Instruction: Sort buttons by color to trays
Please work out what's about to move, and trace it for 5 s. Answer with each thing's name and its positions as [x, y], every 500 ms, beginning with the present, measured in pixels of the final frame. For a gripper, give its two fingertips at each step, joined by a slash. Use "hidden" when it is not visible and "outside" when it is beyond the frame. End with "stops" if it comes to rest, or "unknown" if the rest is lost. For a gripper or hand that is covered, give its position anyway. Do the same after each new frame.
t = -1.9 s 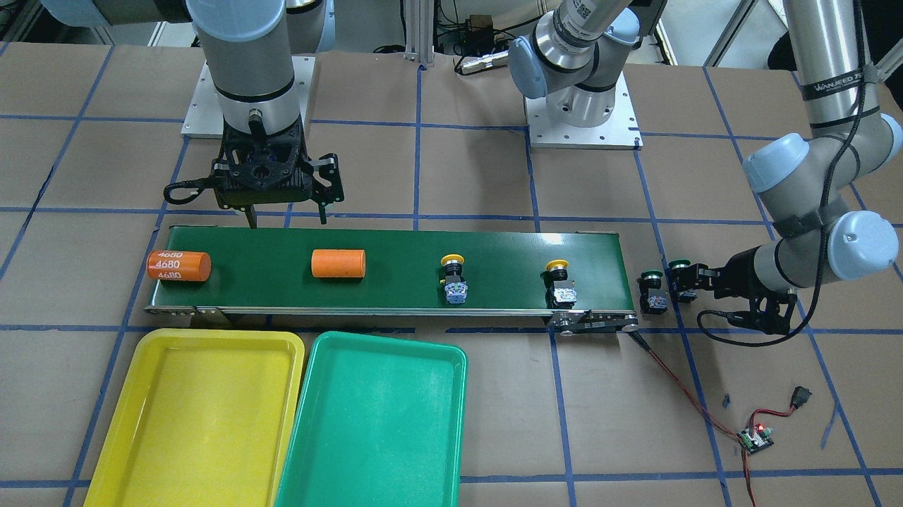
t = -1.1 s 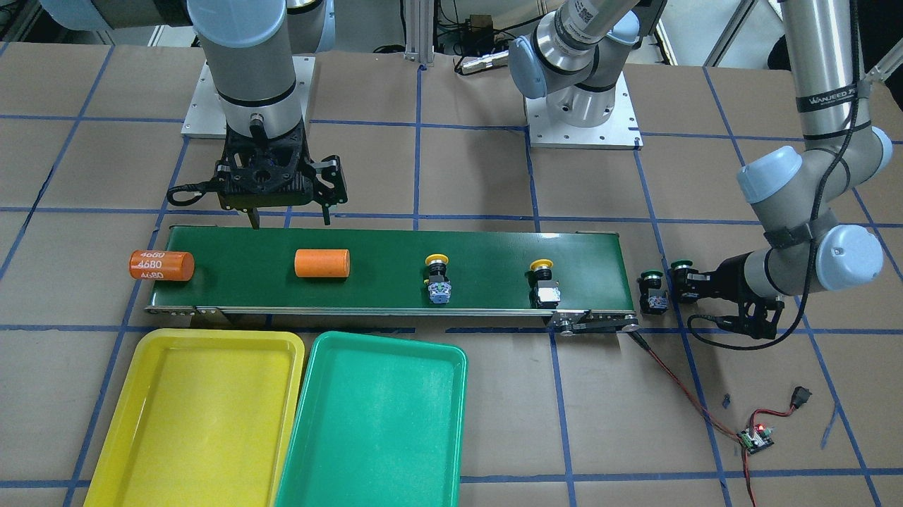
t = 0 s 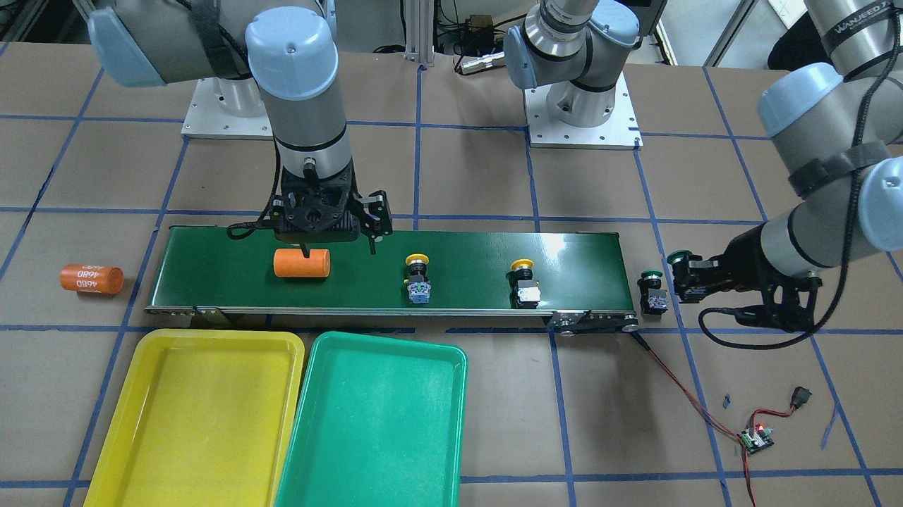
plain orange cylinder: [302, 263] [293, 263] [283, 263] [274, 263] [265, 262] [255, 262] [244, 262] [235, 262] [227, 261] [219, 261] [210, 261]
yellow-capped push button: [418, 279] [408, 279] hidden hidden hidden hidden [372, 277] hidden hidden [226, 397] [227, 400]
yellow-capped push button: [525, 283] [516, 283] [506, 283] [497, 283] [488, 283] [478, 282] [469, 282] [460, 282] [452, 282] [443, 282] [434, 282]
green-capped push button: [684, 275] [642, 273] [619, 275] [606, 279] [594, 284] [584, 284] [575, 283] [567, 283] [559, 283] [550, 283] [542, 283]
green-capped push button: [653, 293] [653, 293] [653, 293] [653, 293] [653, 293] [653, 293] [653, 293] [655, 293] [666, 294] [678, 294] [676, 287]
robot's left gripper: [702, 290]/[679, 288] [647, 284]/[625, 282] [633, 285]/[612, 283] [627, 284]/[600, 282] [675, 292]/[624, 288] [732, 313]/[681, 305] [700, 313]/[655, 305] [684, 306]/[641, 298] [675, 303]/[640, 296] [677, 305]/[657, 301] [719, 300]/[696, 296]
robot's right gripper: [369, 250]/[308, 252] [399, 267]/[344, 269] [407, 273]/[354, 275] [407, 278]/[358, 280] [406, 287]/[362, 289] [395, 290]/[371, 291] [377, 294]/[352, 296] [288, 326]/[260, 329] [234, 363]/[206, 368] [236, 398]/[209, 403] [243, 412]/[204, 420]

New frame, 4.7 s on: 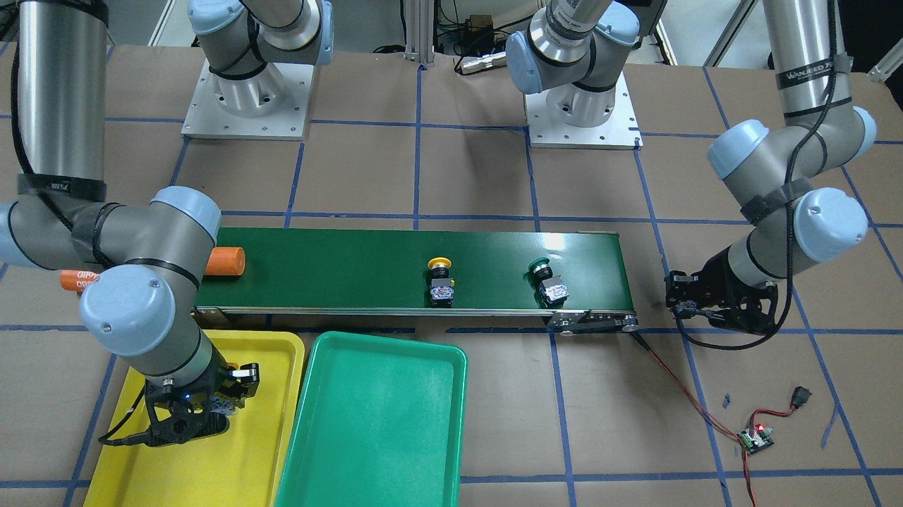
plain orange cylinder: [216, 261] [206, 261] [197, 260] [186, 260] [175, 259] [164, 259] [153, 259] [143, 252] [135, 248] stops
yellow-capped push button: [440, 282] [431, 282] [421, 282] [412, 282] [403, 282] [394, 282] [384, 282] [374, 282] [367, 282] hidden hidden
green-capped push button: [547, 283] [539, 283] [530, 283] [520, 283] [511, 283] [502, 282] [493, 282] [483, 282] [474, 282] [464, 282] [455, 282]
green-capped push button: [681, 294] [673, 283] [663, 273] [638, 275] [615, 277] [603, 280] [592, 284] [582, 284] [573, 283] [564, 283] [555, 283]
robot's left gripper: [689, 306]/[668, 303] [725, 294]/[702, 291] [674, 285]/[650, 283] [634, 279]/[612, 276] [626, 286]/[604, 283] [641, 287]/[594, 280] [700, 274]/[640, 269] [740, 209]/[671, 209] [694, 188]/[623, 185] [671, 187]/[603, 181] [652, 183]/[585, 175]
robot's right gripper: [238, 403]/[212, 408] [248, 410]/[193, 421] [268, 388]/[201, 402] [308, 340]/[242, 350] [338, 299]/[278, 304] [374, 279]/[317, 281] [388, 273]/[334, 274] [390, 281]/[337, 283] [381, 289]/[335, 292] [364, 295]/[336, 298] [357, 308]/[332, 311]

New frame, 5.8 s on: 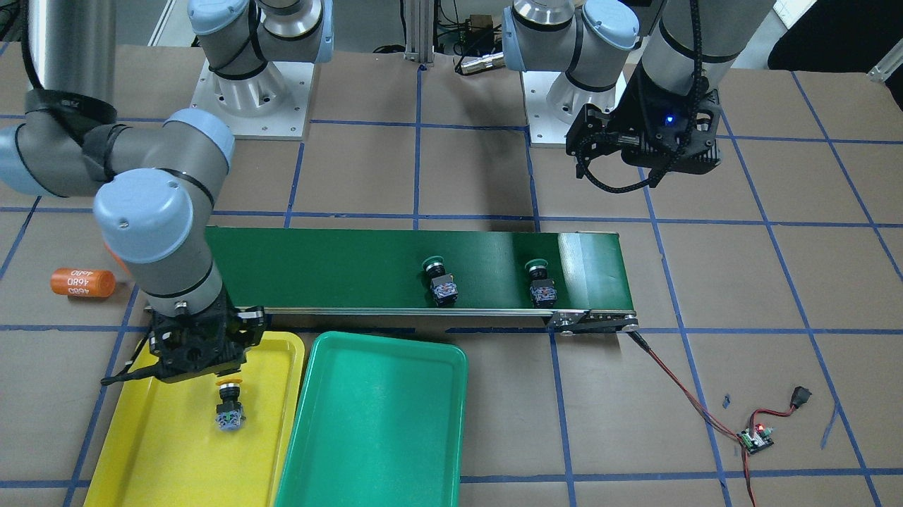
green-capped push button: [439, 280] [430, 280] [420, 280] [411, 280] [401, 280] [392, 280] [381, 280] [372, 280] [362, 280] hidden hidden
green-capped push button: [540, 283] [531, 283] [522, 283] [512, 283] [502, 283] [492, 283] [483, 283] [473, 283] [462, 283] [453, 282] [443, 282]
robot's right gripper: [246, 358]/[217, 365] [183, 399]/[154, 408] [178, 424]/[142, 437] [201, 408]/[133, 432] [252, 358]/[184, 374] [333, 303]/[271, 313] [370, 283]/[315, 292] [378, 276]/[326, 285] [379, 277]/[328, 287] [379, 284]/[331, 296] [353, 293]/[328, 301]

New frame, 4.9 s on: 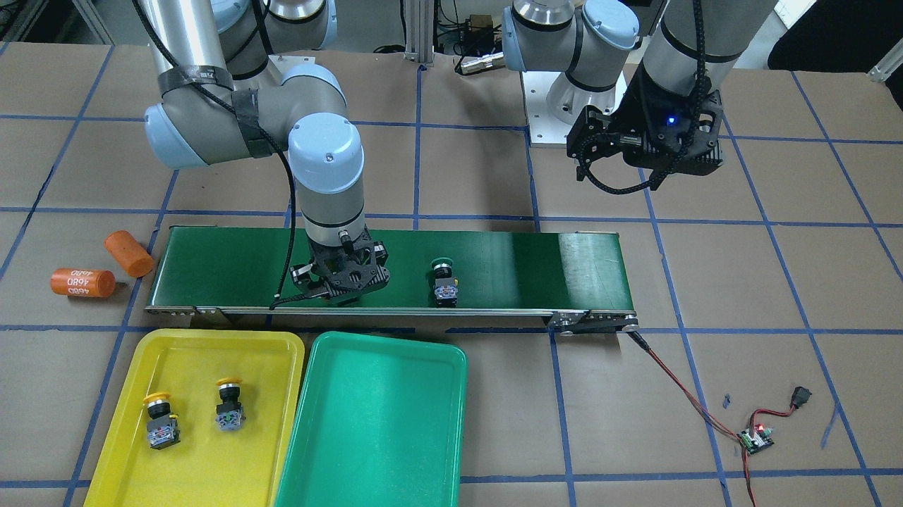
green-capped push button: [444, 282] [434, 282] [423, 282] [412, 282] [402, 282] [391, 282] [380, 282] hidden hidden hidden hidden
robot's right gripper: [358, 291]/[329, 301] [344, 295]/[320, 302] [345, 319]/[318, 327] [353, 384]/[326, 396] [366, 420]/[340, 432] [379, 426]/[330, 448] [376, 384]/[312, 409] [366, 317]/[306, 334] [366, 292]/[314, 303] [369, 291]/[318, 302] [362, 290]/[321, 298]

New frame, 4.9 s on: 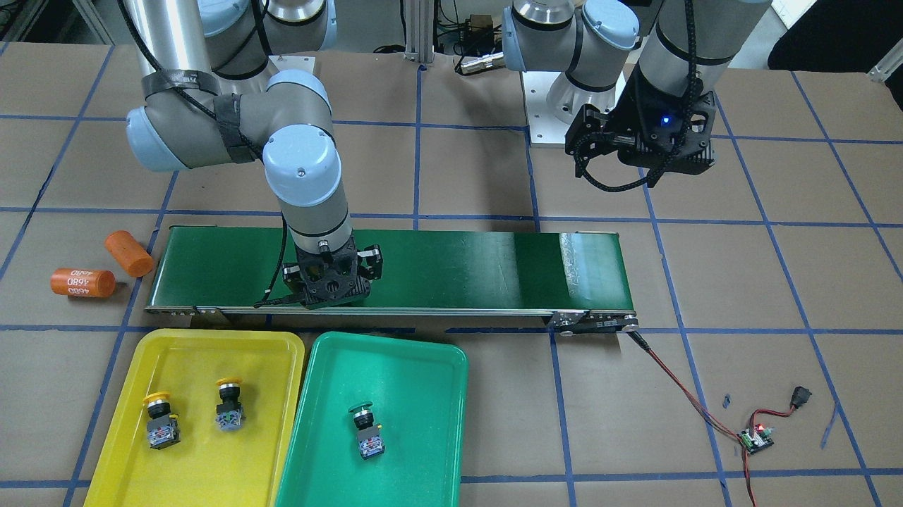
robot's right gripper: [363, 290]/[320, 299] [351, 291]/[328, 295] [351, 304]/[326, 309] [360, 340]/[334, 346] [385, 395]/[358, 402] [405, 413]/[380, 420] [425, 420]/[395, 428] [435, 411]/[374, 428] [401, 361]/[332, 376] [352, 285]/[276, 296] [305, 212]/[232, 217]

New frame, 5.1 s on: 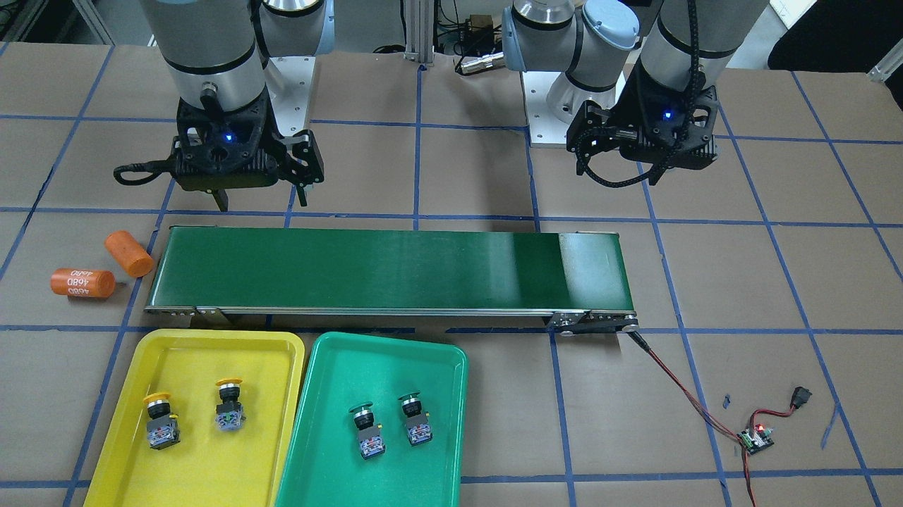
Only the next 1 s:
robot's right gripper: [302, 204]/[230, 208] [298, 174]/[226, 177] [305, 163]/[234, 169]

